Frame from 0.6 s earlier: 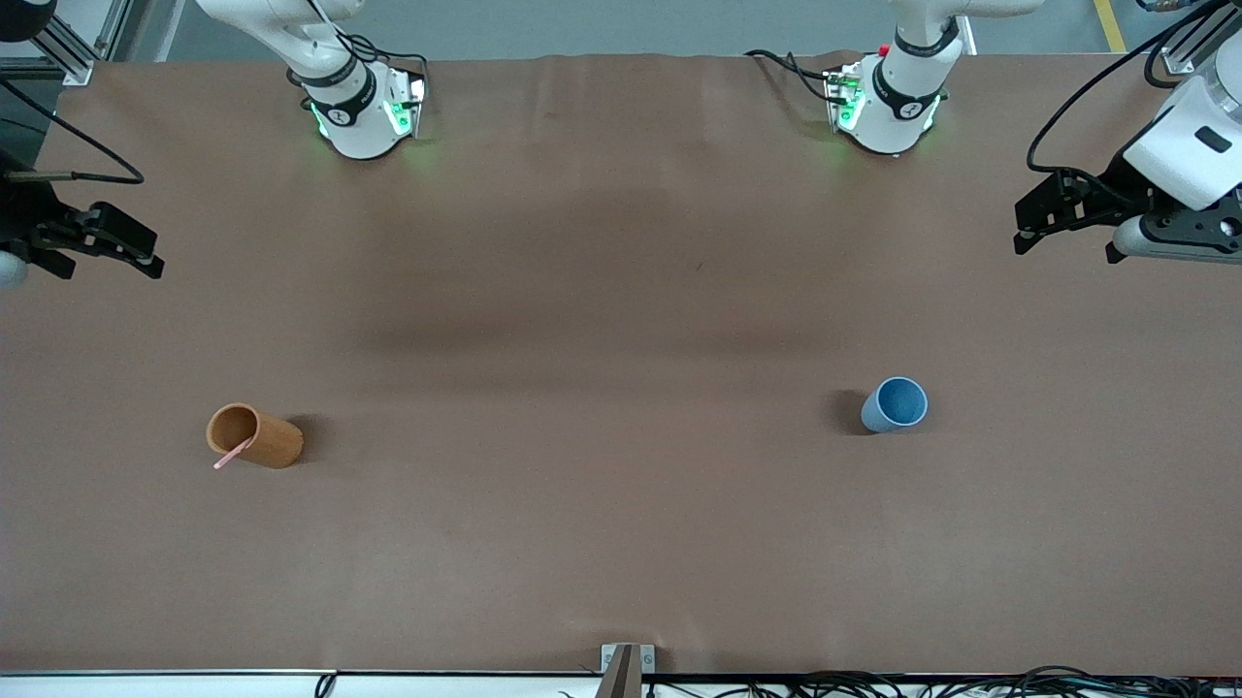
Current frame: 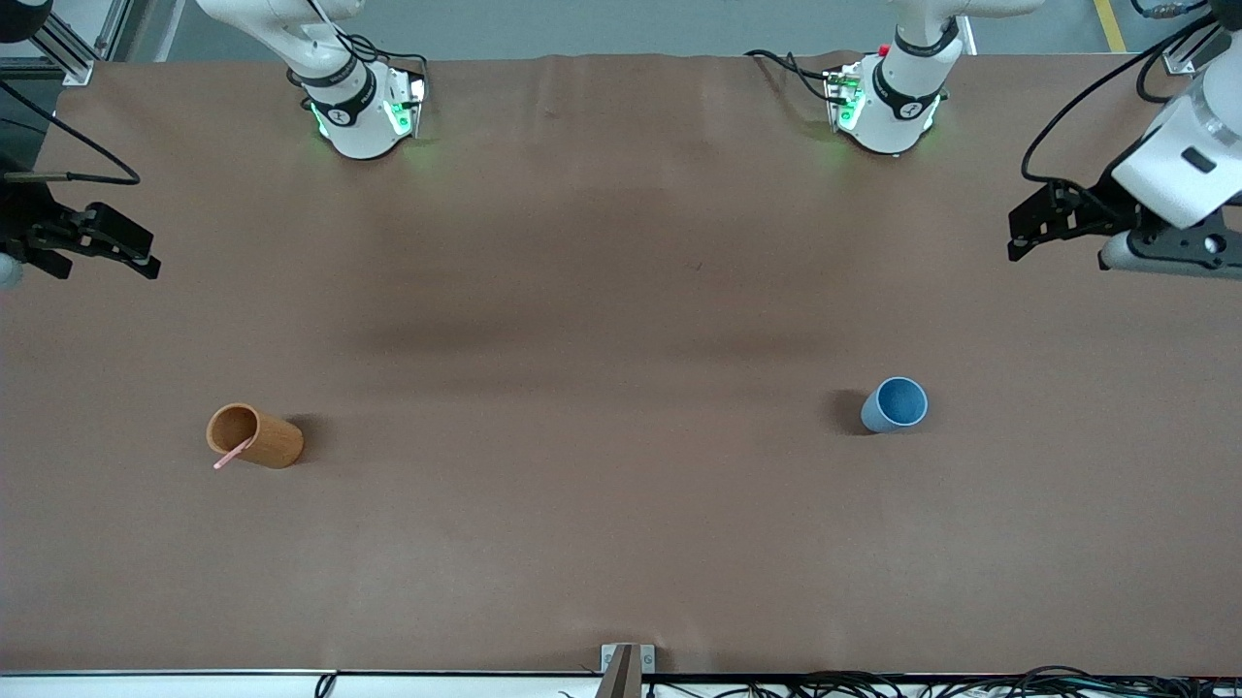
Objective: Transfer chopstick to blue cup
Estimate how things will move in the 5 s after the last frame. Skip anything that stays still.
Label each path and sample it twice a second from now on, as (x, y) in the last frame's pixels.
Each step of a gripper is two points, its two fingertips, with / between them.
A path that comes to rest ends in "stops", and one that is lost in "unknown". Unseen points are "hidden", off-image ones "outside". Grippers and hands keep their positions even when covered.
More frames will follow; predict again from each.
blue cup: (895, 405) (895, 405) (895, 405) (894, 406) (880, 408) (821, 411) (762, 405) (704, 399) (645, 392) stops
pink chopstick: (241, 448) (241, 448) (241, 448) (241, 448) (241, 448) (241, 448) (237, 446) (233, 443) (229, 440) (257, 400) (398, 372)
robot's left gripper: (1014, 256)/(1096, 264) (954, 364)/(1020, 367) (904, 403)/(959, 406) (898, 407)/(931, 408) (912, 416)/(914, 416) (853, 415)/(856, 415) (692, 380)/(695, 379) (656, 376)/(658, 375) (650, 385)/(658, 382) (683, 395)/(730, 377) (866, 375)/(937, 365)
robot's right gripper: (68, 276)/(150, 276) (68, 276)/(150, 276) (67, 277)/(149, 276) (86, 335)/(165, 335) (130, 445)/(191, 447) (168, 472)/(207, 472) (193, 476)/(217, 476) (208, 471)/(217, 471) (182, 470)/(188, 470) (160, 409)/(168, 408) (359, 386)/(367, 384)

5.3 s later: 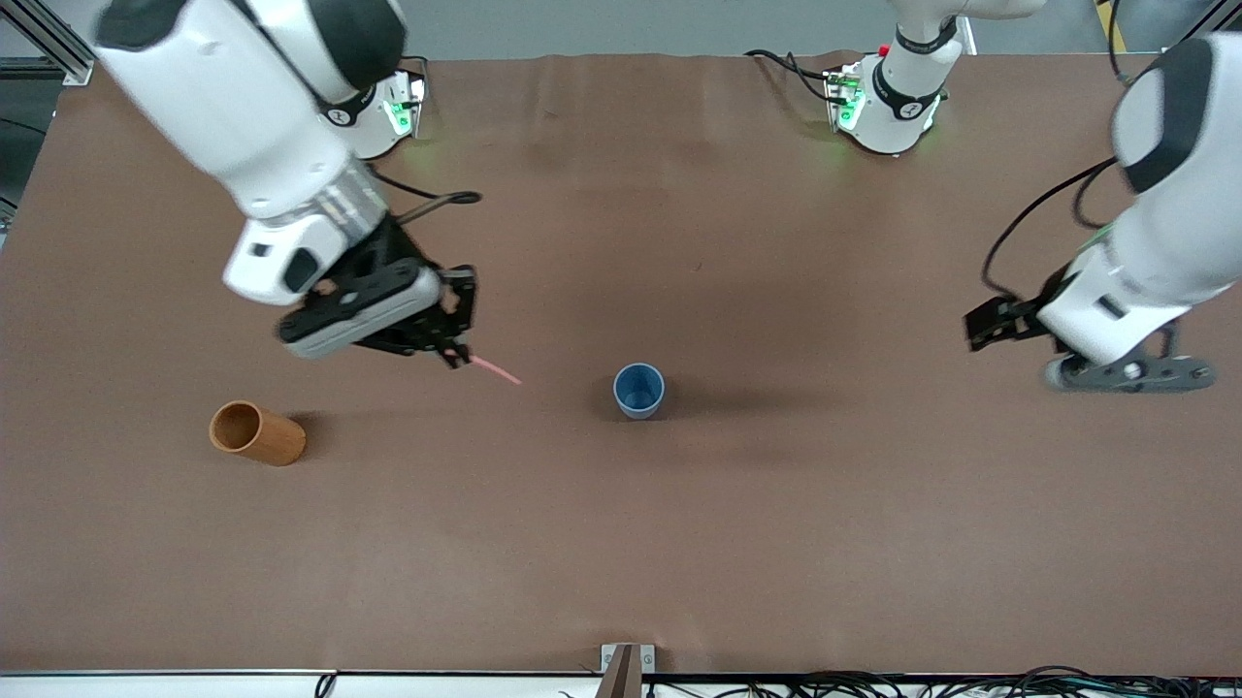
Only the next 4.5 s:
pink chopstick: (493, 368) (583, 366) (643, 370) (656, 383) (666, 394) stops
robot's left gripper: (971, 346)/(1049, 347) (1044, 255)/(1133, 264) (1028, 259)/(1113, 269) (1022, 259)/(1104, 269) (1020, 264)/(1101, 274) stops
robot's right gripper: (454, 367)/(461, 364) (612, 347)/(618, 344) (643, 358)/(649, 355) (648, 377)/(663, 367) (596, 409)/(656, 377) (431, 373)/(510, 359) (244, 348)/(328, 351) (112, 283)/(197, 290) (70, 281)/(156, 284) (67, 288)/(149, 286)

